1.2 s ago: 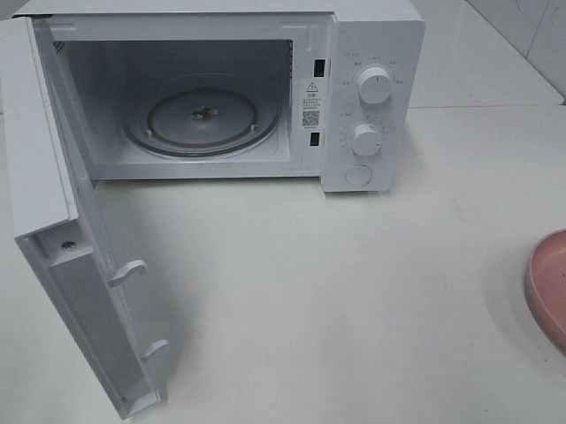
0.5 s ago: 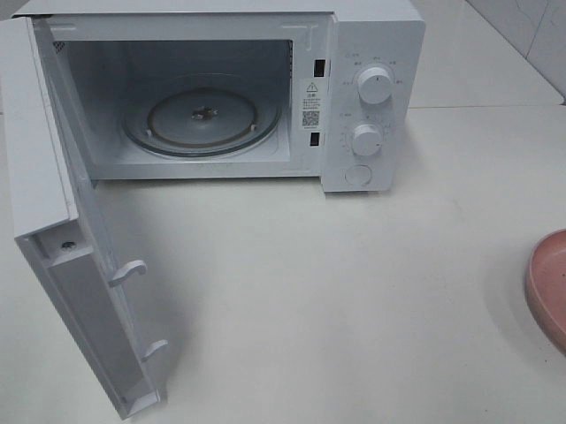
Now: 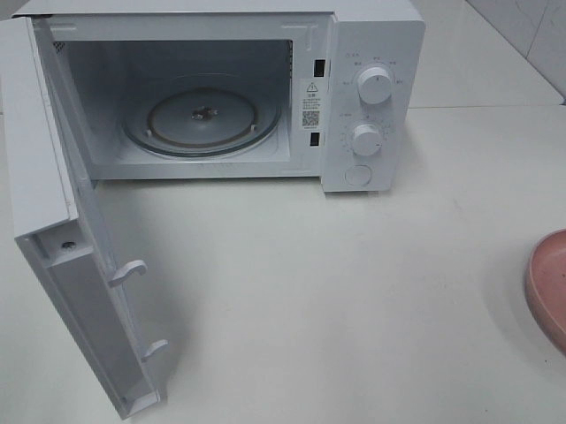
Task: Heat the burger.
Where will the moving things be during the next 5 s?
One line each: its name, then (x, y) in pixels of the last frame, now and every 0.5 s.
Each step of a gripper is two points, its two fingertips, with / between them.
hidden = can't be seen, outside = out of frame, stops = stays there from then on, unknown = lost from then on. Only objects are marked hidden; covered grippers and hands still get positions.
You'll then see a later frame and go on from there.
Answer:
white microwave door: (73, 215) (73, 215) (73, 215) (73, 215) (73, 215) (73, 215) (94, 198) (178, 131) (178, 119) (177, 112) (177, 107)
black robot gripper: outside outside outside outside outside outside (32, 194)/(38, 149) (123, 178)/(131, 132) (192, 152)/(186, 113) (256, 128)/(240, 95) (302, 119)/(282, 87)

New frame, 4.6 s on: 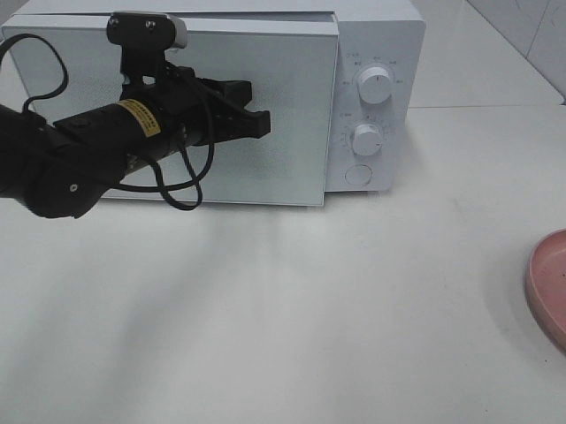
black robot gripper: (269, 123)/(250, 91) (310, 117)/(290, 87) (309, 130)/(281, 109) (284, 228)/(284, 198) (211, 284)/(223, 238) (29, 204)/(34, 188) outside outside outside outside outside

